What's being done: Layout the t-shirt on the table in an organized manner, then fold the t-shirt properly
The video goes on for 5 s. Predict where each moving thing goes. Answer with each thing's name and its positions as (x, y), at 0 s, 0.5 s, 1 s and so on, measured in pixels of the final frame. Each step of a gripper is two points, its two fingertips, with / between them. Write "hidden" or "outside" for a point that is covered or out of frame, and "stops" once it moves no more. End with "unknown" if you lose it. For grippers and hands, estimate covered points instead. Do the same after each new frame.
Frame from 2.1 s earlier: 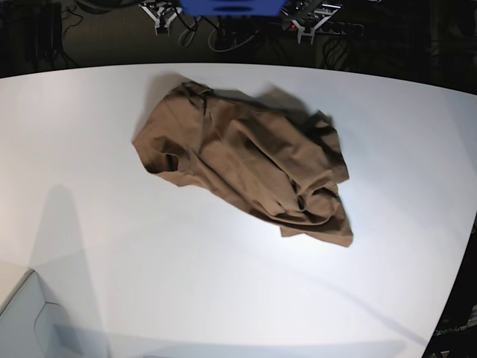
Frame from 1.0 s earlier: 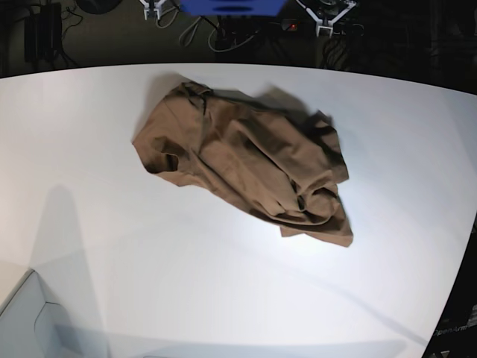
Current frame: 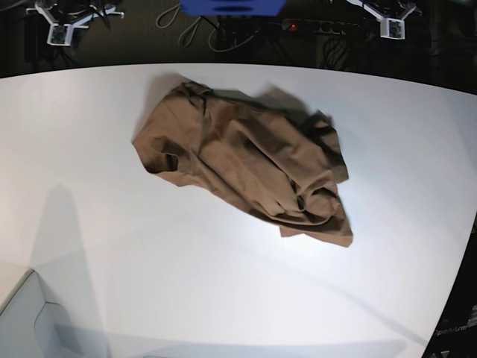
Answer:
brown t-shirt: (249, 159) (249, 159) (249, 159) (249, 159) (249, 159) (249, 159) (252, 157) (256, 155) (257, 155) (259, 163) (261, 197)
robot's left gripper: (362, 36)/(362, 36) (375, 65)/(375, 65) (389, 90)/(361, 88) (375, 136)/(345, 139) (349, 141)/(322, 145) (325, 143)/(324, 143) (332, 135)/(330, 135) (347, 127)/(345, 127) (346, 129)/(345, 129) (381, 134)/(380, 134) (392, 133)/(391, 133)
robot's right gripper: (73, 46)/(72, 46) (69, 100)/(68, 99) (154, 124)/(133, 124) (171, 130)/(144, 132) (169, 127)/(142, 130) (169, 127)/(142, 130) (166, 146)/(140, 149) (186, 150)/(161, 157) (203, 144)/(179, 153) (159, 191)/(158, 191) (134, 278)/(133, 278)

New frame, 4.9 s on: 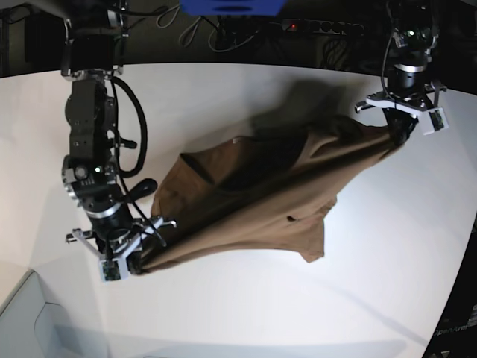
brown t-shirt: (257, 194) (274, 210) (244, 219) (241, 212) (236, 202) (232, 194) (235, 195) (229, 232) (221, 277) (213, 323) (223, 296)
robot's left gripper: (396, 139)/(395, 139) (405, 153)/(403, 154) (272, 135)/(271, 135) (261, 120)/(240, 113) (364, 222)/(332, 228) (285, 247)/(256, 262) (268, 261)/(267, 261) (344, 353)/(343, 353) outside outside outside
robot's right gripper: (135, 263)/(134, 263) (154, 305)/(153, 305) (148, 298)/(146, 298) (140, 282)/(139, 282) (103, 257)/(102, 257) (112, 232)/(111, 232) (111, 230)/(110, 230) (84, 286)/(82, 286) (77, 344)/(76, 344) outside outside

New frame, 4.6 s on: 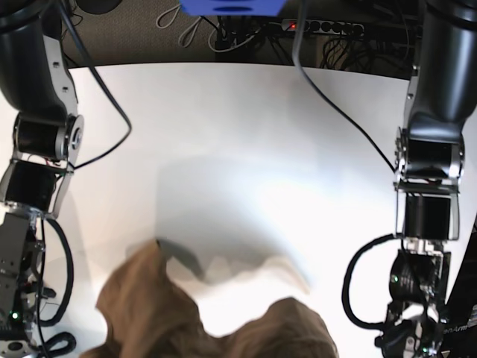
brown t-shirt: (211, 332) (226, 287) (240, 241) (245, 219) (244, 215) (244, 214) (244, 214) (242, 215) (230, 209) (216, 200) (215, 200)
robot's left gripper: outside outside (358, 204)/(357, 204) (365, 173)/(356, 177) (410, 233)/(402, 240) (371, 200)/(364, 207) (373, 196)/(366, 202) (375, 186)/(369, 192) (374, 180)/(367, 186) (385, 197)/(378, 203) (364, 164)/(356, 170)
robot's right gripper: outside (83, 334)/(81, 334) (150, 168)/(149, 168) (159, 147)/(138, 156) (144, 219)/(125, 225) (148, 262)/(128, 266) (168, 258)/(148, 261) (116, 269)/(115, 269) (88, 252)/(86, 252) (82, 237)/(60, 229) (117, 173)/(88, 172)

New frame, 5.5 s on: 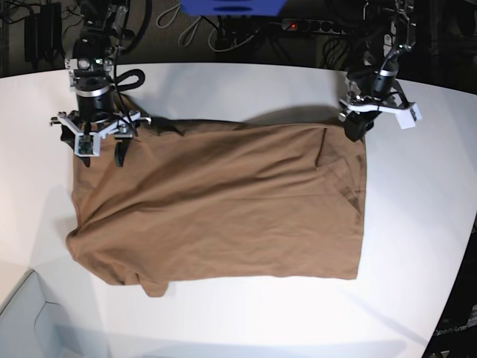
brown t-shirt: (215, 199) (215, 199) (215, 199) (215, 199) (215, 199) (215, 199) (220, 194) (228, 184) (233, 180) stops
robot's left gripper: (359, 133)/(351, 139) (341, 136)/(334, 141) (339, 141)/(332, 146) (377, 156)/(371, 163) (354, 145)/(347, 152) (358, 162)/(357, 163) (358, 117)/(358, 118) (365, 100)/(364, 101) (384, 85)/(381, 94) (358, 134)/(354, 142) (337, 111)/(331, 115)
robot's right gripper: (119, 162)/(91, 161) (120, 156)/(92, 155) (121, 146)/(93, 146) (121, 146)/(93, 146) (120, 146)/(92, 146) (150, 132)/(122, 138) (153, 119)/(126, 130) (138, 121)/(111, 130) (139, 119)/(113, 127) (144, 119)/(117, 128) (144, 119)/(117, 127)

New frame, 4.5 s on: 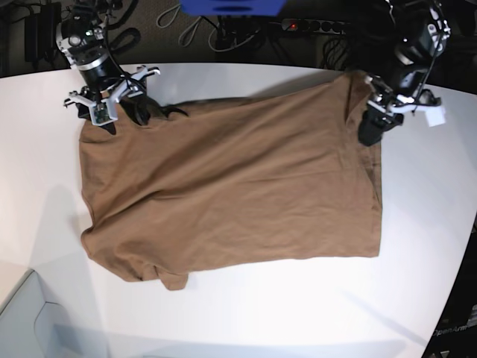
brown t-shirt: (233, 180) (233, 180) (233, 180) (233, 180) (240, 174) (243, 173) (244, 175) (248, 177) (250, 177) (251, 176) (254, 175)
robot's left gripper: (368, 132)/(365, 140) (336, 111)/(330, 115) (405, 112)/(401, 117) (329, 134)/(323, 137) (365, 115)/(359, 119) (423, 105)/(419, 111) (374, 129)/(370, 134) (387, 142)/(383, 146) (389, 141)/(385, 145) (389, 140)/(385, 144) (389, 133)/(386, 138)
robot's right gripper: (143, 119)/(116, 128) (144, 119)/(117, 127) (143, 119)/(116, 127) (143, 118)/(117, 126) (143, 117)/(116, 125) (146, 114)/(119, 121) (146, 108)/(120, 116) (136, 85)/(111, 94) (126, 164)/(98, 174) (177, 248)/(155, 254) (207, 247)/(186, 250)

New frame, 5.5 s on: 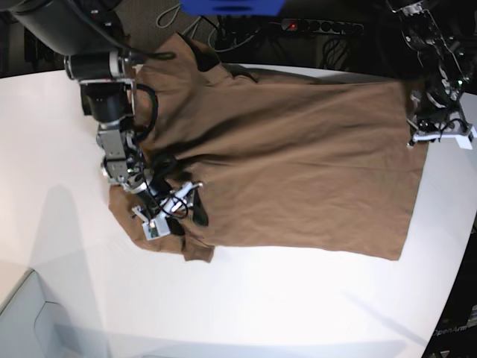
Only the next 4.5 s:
brown t-shirt: (271, 157) (276, 157) (281, 158) (275, 161) (262, 165) (260, 167) (257, 179) (254, 188) (252, 192) (250, 196)
robot's left gripper: (420, 136)/(416, 141) (364, 199)/(360, 204) (382, 202)/(379, 207) (382, 202)/(379, 206) (371, 219)/(368, 224) (367, 143)/(363, 148) (376, 178)/(373, 183) (363, 205)/(360, 211) (385, 137)/(381, 142) (403, 105)/(392, 112)
robot's right gripper: (207, 213)/(186, 221) (188, 212)/(164, 222) (181, 164)/(157, 176) (147, 141)/(123, 151) (120, 167)/(96, 176) (136, 151)/(110, 161) (143, 127)/(119, 136) (122, 164)/(98, 173) (130, 127)/(103, 136) (131, 114)/(105, 123)

